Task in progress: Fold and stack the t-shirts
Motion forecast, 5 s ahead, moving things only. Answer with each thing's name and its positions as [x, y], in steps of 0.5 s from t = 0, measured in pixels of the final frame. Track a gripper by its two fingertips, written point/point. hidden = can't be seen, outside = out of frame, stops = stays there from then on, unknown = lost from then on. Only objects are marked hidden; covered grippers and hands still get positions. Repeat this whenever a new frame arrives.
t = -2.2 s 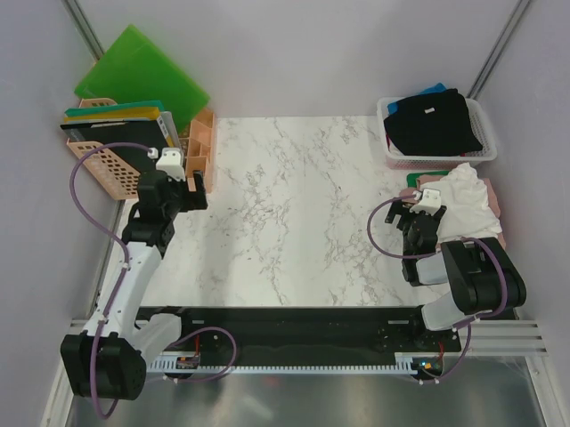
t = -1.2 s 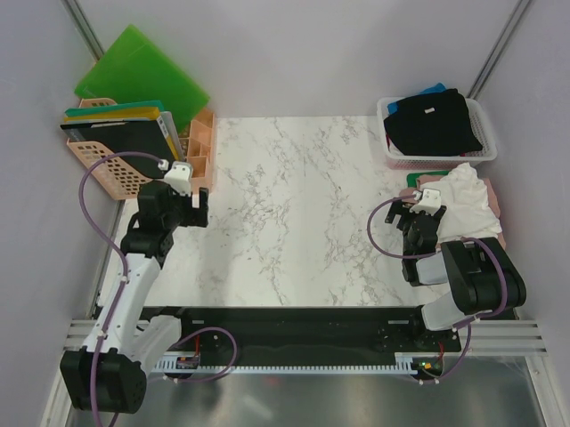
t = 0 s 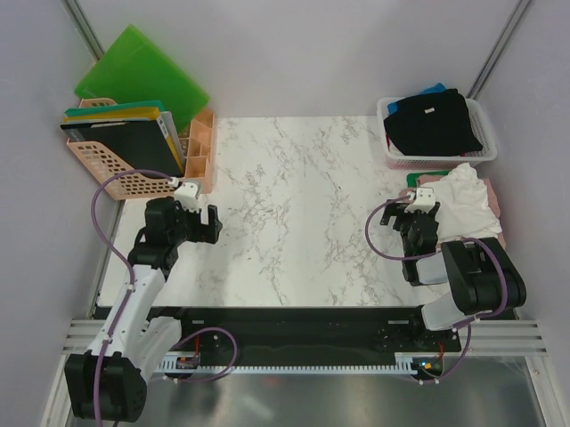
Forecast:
black t-shirt: [433, 125] [433, 125] [433, 125] [433, 125] [433, 125] [433, 125] [433, 125] [433, 125] [433, 127] [424, 131] [391, 148]
robot's left gripper: [192, 219]/[221, 225] [192, 217]/[221, 223] [193, 218]/[222, 224] [193, 218]/[222, 224] [196, 218]/[224, 225] [196, 220]/[224, 227] [193, 222]/[221, 228] [187, 220]/[217, 226] [193, 226]/[221, 232] [198, 227]/[225, 233] [199, 228]/[226, 235]
robot's right gripper: [386, 204]/[415, 205] [383, 190]/[413, 188] [380, 153]/[411, 143] [382, 159]/[401, 151] [382, 144]/[414, 136] [400, 107]/[427, 110] [401, 118]/[428, 123] [413, 131]/[418, 131] [413, 136]/[413, 136] [411, 130]/[411, 130] [394, 127]/[394, 127]

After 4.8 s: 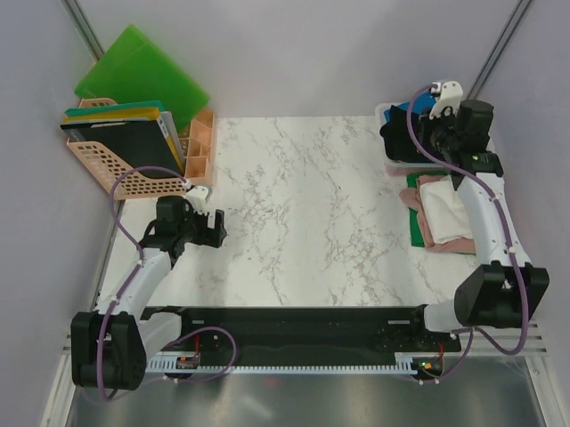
black t-shirt: [420, 135] [343, 169] [308, 233] [307, 243] [306, 249] [306, 249] [307, 248] [308, 243] [314, 235] [325, 235] [334, 233]
robot's right gripper: [411, 131]/[411, 131] [347, 143]/[347, 143] [320, 164]/[332, 151] [321, 160]/[339, 145] [301, 242]/[310, 231] [297, 229]/[302, 222] [290, 217]/[291, 216] [301, 197]/[301, 197] [362, 166]/[362, 166] [402, 157]/[402, 157] [416, 156]/[416, 156]

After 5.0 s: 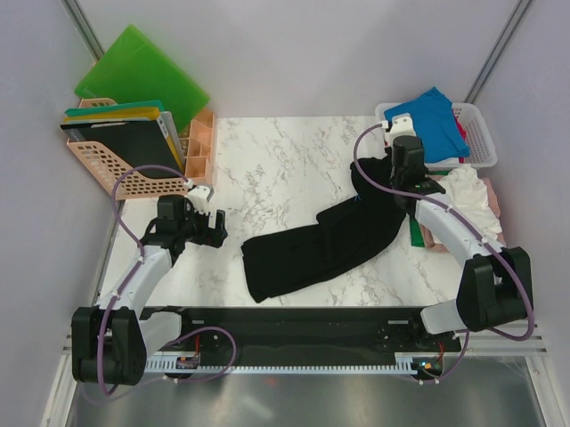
black t-shirt: [335, 233] [322, 207] [337, 170] [337, 176] [332, 195] [324, 208] [313, 219] [313, 219] [313, 219] [314, 218] [321, 208]
robot's right gripper: [412, 156]/[412, 156] [370, 94]/[370, 94] [396, 53]/[396, 53] [448, 6]/[448, 6] [327, 86]/[327, 86] [286, 143]/[290, 138] [324, 188]/[340, 175] [352, 225]/[360, 218] [360, 240]/[367, 235] [361, 243]/[365, 240] [364, 205]/[364, 205]

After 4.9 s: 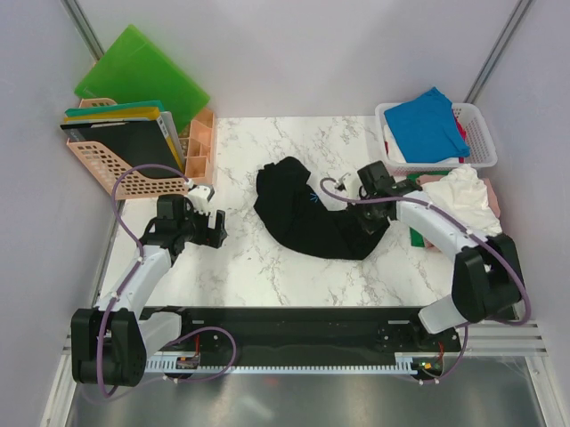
black t-shirt: [315, 216] [347, 171] [352, 187] [354, 200] [352, 208] [352, 210] [351, 211] [346, 209] [325, 178] [307, 172] [288, 195]
robot's left gripper: [199, 227]/[225, 235] [199, 228]/[226, 235] [199, 228]/[226, 235] [202, 228]/[227, 236] [246, 213]/[259, 227] [293, 224]/[300, 232] [305, 215]/[313, 221] [318, 225]/[318, 225] [282, 165]/[282, 165] [217, 147]/[217, 147] [220, 153]/[220, 153]
robot's right gripper: [364, 229]/[364, 229] [379, 118]/[379, 118] [373, 123]/[373, 123] [400, 141]/[400, 141] [396, 162]/[396, 162] [396, 169]/[396, 169] [396, 174]/[396, 174] [400, 178]/[400, 178] [414, 162]/[414, 162] [446, 149]/[446, 149] [436, 155]/[475, 148]

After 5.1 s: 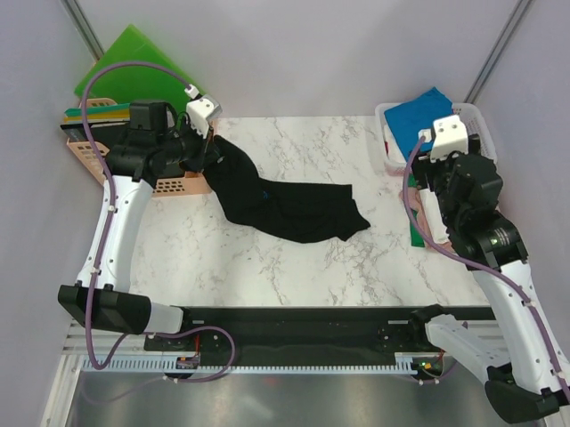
black t-shirt: [281, 201] [281, 204] [274, 180] [264, 183] [259, 193] [259, 194] [263, 195] [285, 188] [307, 181] [316, 187] [316, 189]
robot's left gripper: [220, 153]/[220, 153] [244, 153]/[244, 154] [232, 95]/[232, 95] [223, 117]/[223, 117] [223, 129]/[224, 129] [225, 129]/[225, 129] [225, 133]/[225, 133] [227, 145]/[227, 145] [225, 150]/[225, 150] [187, 145]/[187, 145] [164, 143]/[164, 143]
robot's right gripper: [422, 158]/[457, 150] [384, 198]/[408, 186] [387, 200]/[411, 188] [368, 213]/[388, 200] [331, 232]/[343, 222] [324, 229]/[335, 220] [326, 231]/[336, 222] [338, 201]/[338, 201] [424, 118]/[424, 118] [464, 128]/[464, 128] [488, 141]/[488, 141]

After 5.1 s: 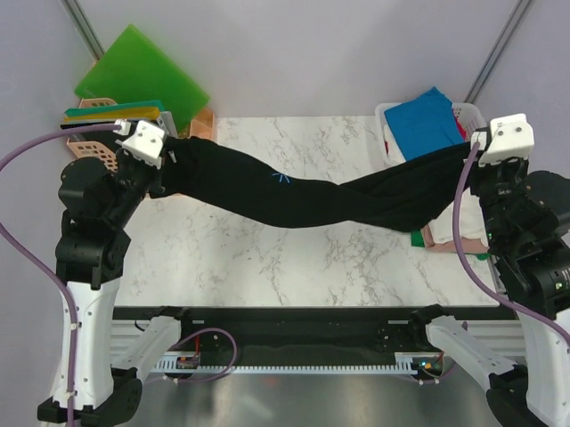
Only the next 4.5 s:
black t-shirt: [316, 189] [310, 214] [309, 217] [308, 211] [307, 207] [307, 208] [305, 210] [304, 210] [299, 208] [296, 207]
robot's left gripper: [165, 145]/[165, 145] [211, 184]/[211, 184] [217, 190]/[217, 190] [219, 192]/[219, 192] [218, 192]/[218, 192] [218, 190]/[218, 190] [200, 181]/[224, 195] [178, 162]/[208, 177] [179, 167]/[208, 183] [191, 187]/[216, 203]
robot's right gripper: [483, 143]/[483, 143] [394, 183]/[394, 183] [396, 180]/[396, 180] [443, 171]/[469, 167] [414, 192]/[437, 183] [378, 250]/[390, 237] [366, 259]/[377, 246] [362, 257]/[371, 246] [367, 247]/[367, 247] [377, 172]/[377, 172]

